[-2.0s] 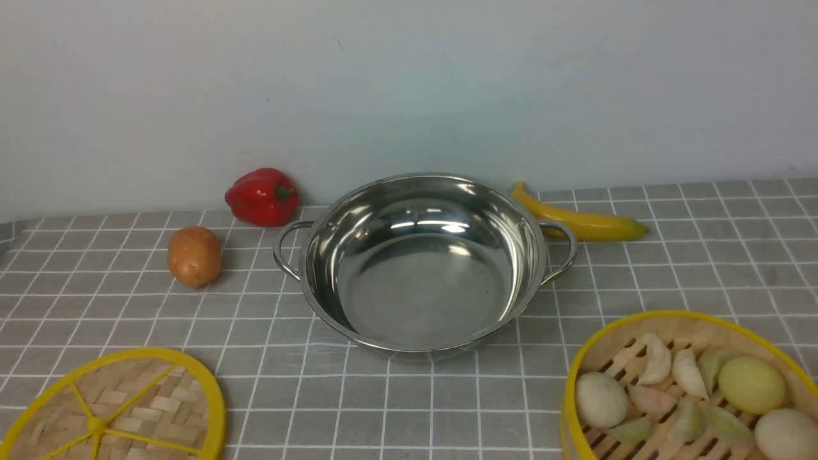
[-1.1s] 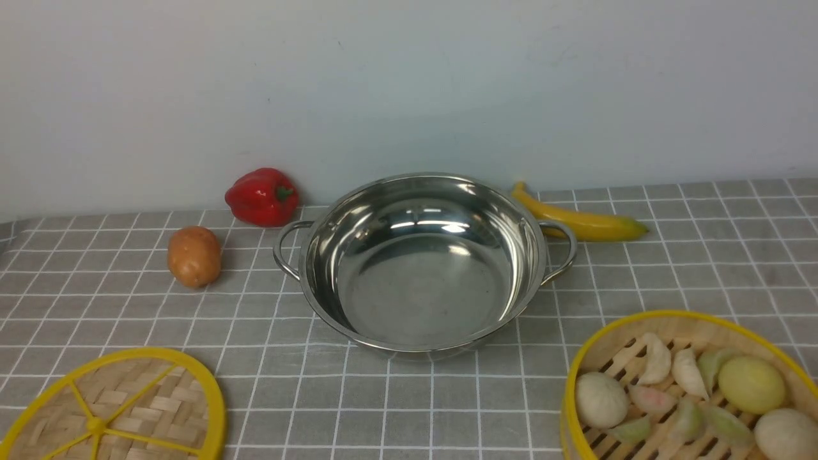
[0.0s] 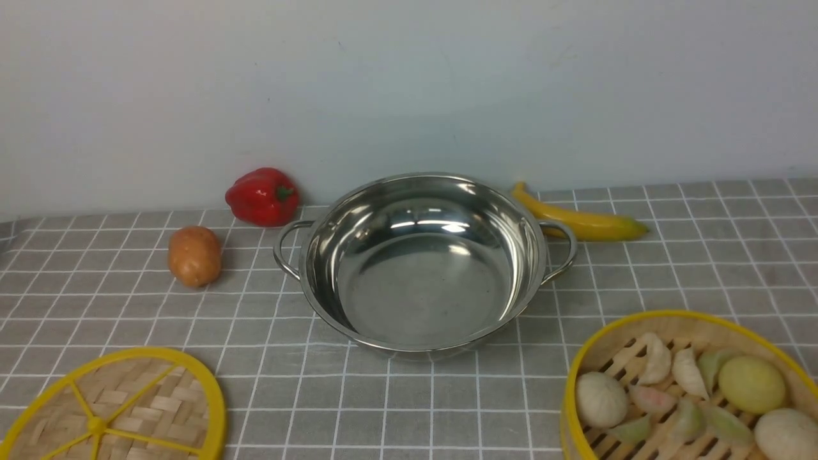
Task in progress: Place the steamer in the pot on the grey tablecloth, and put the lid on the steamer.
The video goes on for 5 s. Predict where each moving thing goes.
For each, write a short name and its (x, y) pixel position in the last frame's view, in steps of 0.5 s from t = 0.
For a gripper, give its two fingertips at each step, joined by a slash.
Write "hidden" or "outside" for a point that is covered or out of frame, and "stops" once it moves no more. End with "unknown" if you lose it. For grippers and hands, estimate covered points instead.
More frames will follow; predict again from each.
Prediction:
yellow-rimmed bamboo steamer with dumplings: (703, 419) (703, 419) (703, 419) (703, 419) (695, 413) (722, 319) (532, 202) (440, 200) (426, 240) (427, 256) (425, 263)
robot's right gripper: outside outside outside outside outside (702, 434)/(705, 425) (527, 294)/(528, 286) (423, 270)/(423, 263) (425, 314)/(425, 308) (427, 331)/(427, 325) (430, 332)/(430, 314)

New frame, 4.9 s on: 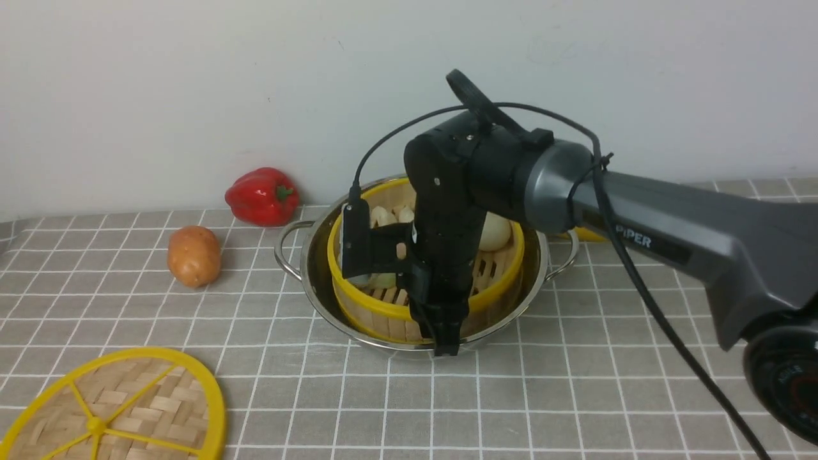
robot's left gripper: outside outside outside outside outside outside outside outside outside/(25, 453) outside outside
robot's right gripper: (430, 331)/(430, 321) (423, 300)/(425, 268) (485, 89)/(486, 88) outside (797, 121)/(804, 119) outside outside outside stops

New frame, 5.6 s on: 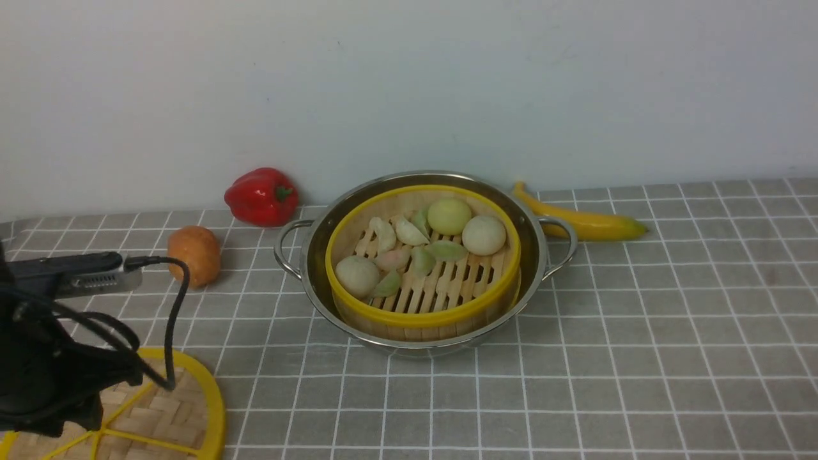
yellow-rimmed woven bamboo lid: (104, 434) (104, 434) (104, 434) (104, 434) (100, 431) (84, 416) (68, 343) (161, 239) (284, 231) (387, 209) (411, 220)
robot's left gripper: (58, 422)/(90, 418) (63, 411)/(93, 405) (85, 413)/(113, 405) (83, 417)/(111, 409) (82, 423)/(103, 418) (83, 422)/(96, 419) (35, 321)/(50, 321) (123, 204)/(134, 208) (270, 175)/(278, 183) (378, 164)/(383, 173) (399, 185)/(403, 194)

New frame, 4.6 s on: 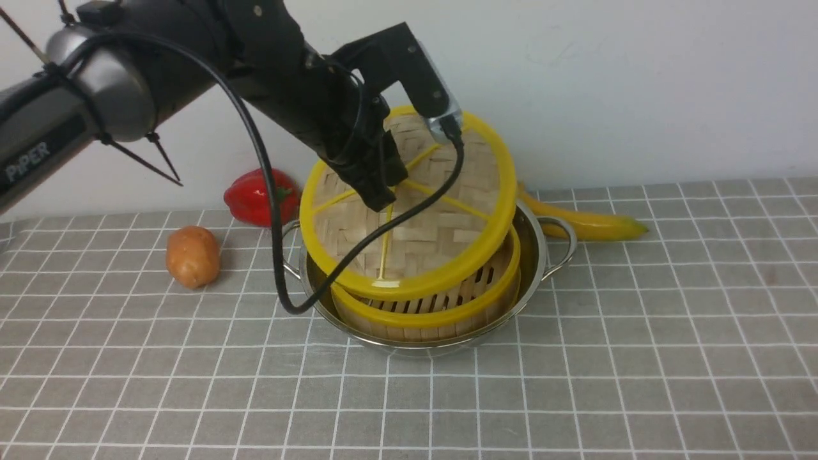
yellow-rimmed woven bamboo lid: (408, 204) (412, 224) (414, 222) (414, 230) (414, 237) (414, 244) (421, 229) (428, 212) (419, 230) (419, 230) (419, 238)
robot's left gripper: (392, 166)/(396, 175) (399, 189)/(402, 198) (401, 188)/(405, 197) (400, 197)/(404, 205) (408, 192)/(412, 201) (407, 208)/(411, 217) (416, 192)/(420, 201) (418, 178)/(422, 187) (412, 192)/(417, 200) (412, 194)/(416, 203) (413, 201)/(417, 209)

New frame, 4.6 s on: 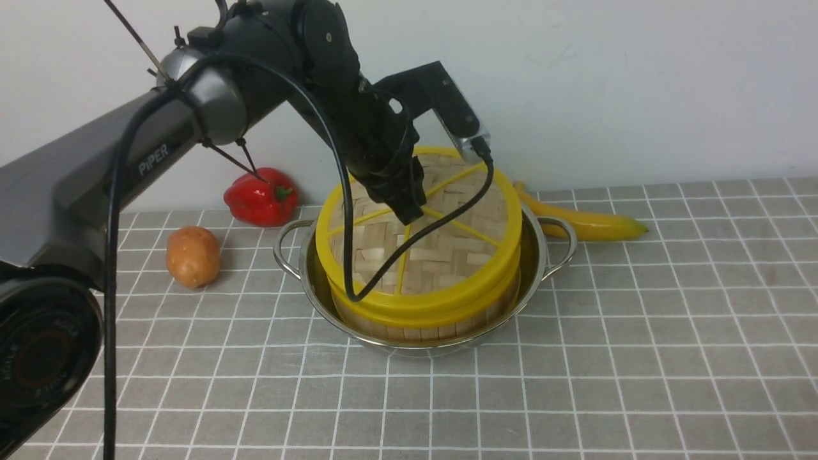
yellow-rimmed woven bamboo lid: (419, 231) (419, 239) (420, 246) stops
robot's left gripper: (412, 195)/(416, 203) (413, 202)/(417, 210) (416, 204)/(420, 212) (418, 209)/(422, 217) (410, 159)/(425, 188) (381, 29)/(411, 59) (292, 93)/(327, 120) outside/(34, 343) outside outside outside

